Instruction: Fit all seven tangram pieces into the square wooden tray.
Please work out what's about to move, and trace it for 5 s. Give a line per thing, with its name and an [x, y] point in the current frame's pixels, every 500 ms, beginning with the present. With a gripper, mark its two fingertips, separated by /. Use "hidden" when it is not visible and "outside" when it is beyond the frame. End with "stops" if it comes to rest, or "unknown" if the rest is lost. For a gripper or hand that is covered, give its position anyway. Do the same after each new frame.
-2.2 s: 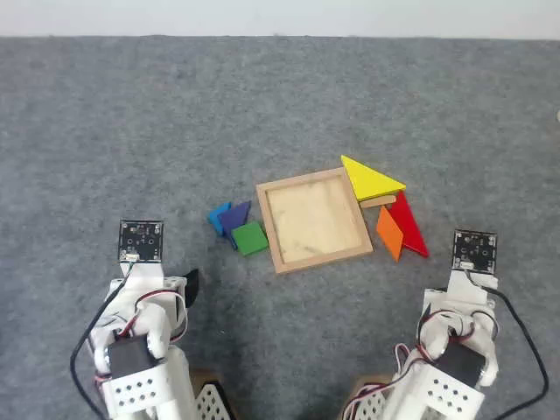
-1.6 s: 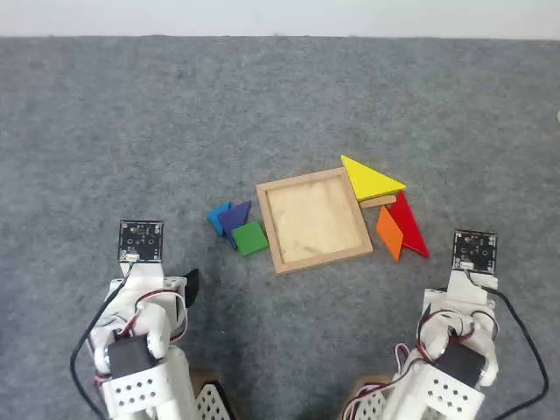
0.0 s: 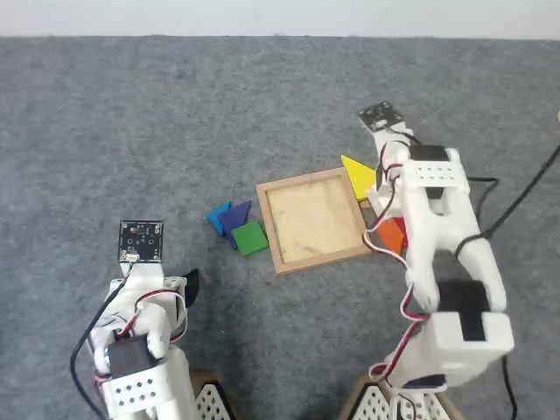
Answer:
large red triangle: [406, 227] [413, 232] [431, 240] [433, 241] [435, 242] [436, 243] [438, 250] [441, 266] [442, 277] stops
orange parallelogram: [390, 234] [386, 236] [391, 249] stops
right gripper: [392, 216]/[404, 210] [395, 222]/[409, 216] [420, 225]/[435, 219] [417, 229]/[436, 220] [414, 232]/[436, 222] [413, 234]/[438, 223] [421, 236]/[444, 225] [432, 244]/[453, 232] [437, 269]/[455, 249] [441, 298]/[455, 267] [437, 303]/[452, 269]

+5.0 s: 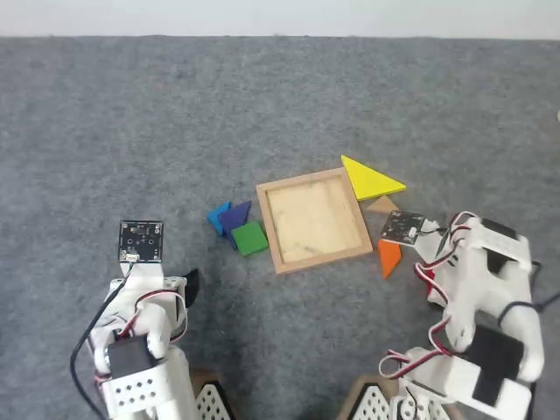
large red triangle: [444, 281] [446, 282] [446, 283] [446, 283] [448, 288] [452, 296] [450, 298] [447, 299] [447, 299] [436, 298] [408, 295]
right gripper: [437, 303]/[452, 269] [430, 303]/[451, 270] [425, 302]/[450, 271] [424, 302]/[450, 272] [428, 301]/[450, 274] [432, 296]/[450, 275] [437, 304]/[452, 282] [443, 323]/[455, 293] [439, 328]/[452, 293] [427, 318]/[444, 284] [408, 286]/[429, 258]

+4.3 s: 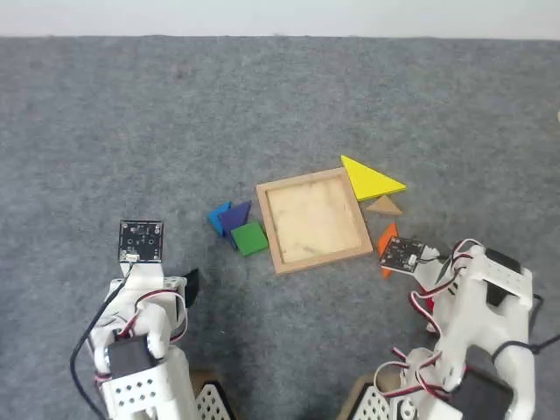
large red triangle: [447, 299] [420, 296] [392, 293] [375, 291] [375, 291] [375, 291] [374, 291] [373, 291] [371, 292] stops
right gripper: [435, 331]/[450, 294] [415, 299]/[435, 268] [396, 267]/[419, 243] [382, 261]/[407, 238] [376, 295]/[398, 265] [371, 315]/[392, 281] [370, 314]/[391, 280] [369, 313]/[390, 280] [366, 309]/[391, 279] [357, 307]/[386, 279] [346, 308]/[380, 281]

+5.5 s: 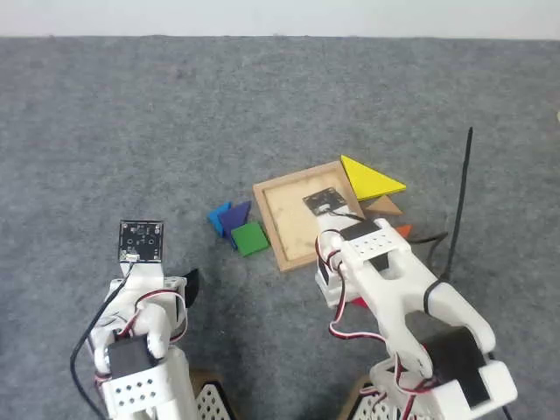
large red triangle: [365, 289] [364, 289] [364, 289] [365, 286] [365, 282] [363, 280] [363, 284] [363, 286] [363, 285] [361, 261] [358, 238]
right gripper: [339, 303]/[379, 281] [338, 301]/[381, 286] [338, 301]/[380, 289] [341, 292]/[379, 282] [342, 283]/[378, 275] [342, 281]/[377, 273] [340, 281]/[375, 273] [340, 281]/[374, 275] [340, 280]/[373, 276] [338, 259]/[371, 253] [336, 237]/[369, 230]

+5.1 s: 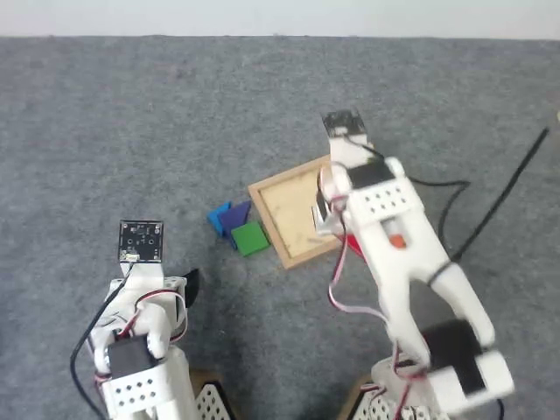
square wooden tray: [310, 212] [310, 212] [310, 212] [310, 212] [310, 212] [310, 212] [310, 212] [310, 212] [308, 212] [300, 218] [295, 223]
large red triangle: [358, 233] [321, 206] [298, 189] [295, 187] [299, 192] [300, 193] [300, 193] [300, 193] [299, 194] [294, 204] [292, 212]
green square: [249, 238] [249, 238] [249, 238] [249, 238] [249, 238] [249, 238] [249, 238] [249, 238] [249, 238] [242, 242] [234, 247]
right gripper: [336, 233]/[368, 226] [301, 215]/[332, 203] [283, 206]/[305, 185] [291, 210]/[294, 176] [306, 212]/[304, 173] [358, 187]/[381, 160] [367, 192]/[391, 165] [370, 206]/[392, 183] [349, 222]/[374, 204] [338, 228]/[364, 213] [338, 222]/[364, 209]

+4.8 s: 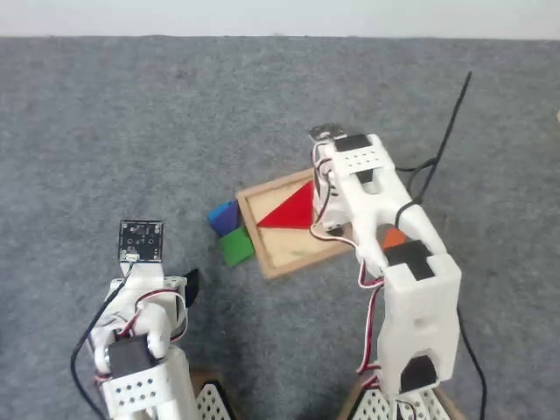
large yellow triangle: hidden hidden hidden [377, 174] [393, 175] [397, 175] [397, 175] hidden hidden hidden hidden
right gripper: [335, 232]/[361, 218] [341, 211]/[368, 198] [345, 191]/[373, 178] [355, 178]/[386, 167] [375, 182]/[406, 166] [388, 191]/[413, 165] [389, 194]/[413, 165] [381, 195]/[406, 166] [379, 195]/[403, 166] [380, 198]/[403, 168] [354, 198]/[371, 167]

